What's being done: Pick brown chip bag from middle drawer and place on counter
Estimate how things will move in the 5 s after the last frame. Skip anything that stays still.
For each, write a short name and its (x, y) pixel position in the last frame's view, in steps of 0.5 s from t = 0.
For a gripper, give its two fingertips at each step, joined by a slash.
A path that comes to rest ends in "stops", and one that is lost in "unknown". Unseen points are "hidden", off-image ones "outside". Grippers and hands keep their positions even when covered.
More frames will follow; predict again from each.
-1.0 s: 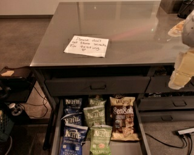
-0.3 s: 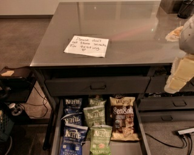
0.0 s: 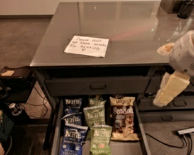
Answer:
robot gripper with yellow fingers: (157, 51)/(157, 105) (140, 70)/(138, 121) (132, 77)/(128, 125) (131, 78)/(128, 125) (130, 81)/(129, 124) (127, 85)/(128, 124) (124, 90)/(127, 125) (124, 93)/(127, 127) (126, 97)/(130, 129) (125, 100)/(128, 133) (125, 103)/(126, 137)

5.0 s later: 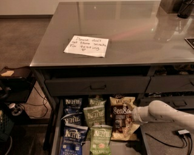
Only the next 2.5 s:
robot gripper with yellow fingers: (125, 103)/(126, 137) (123, 105)/(124, 135) (120, 109)/(122, 132) (119, 111)/(122, 130) (121, 111)/(123, 128) (123, 111)/(125, 126)

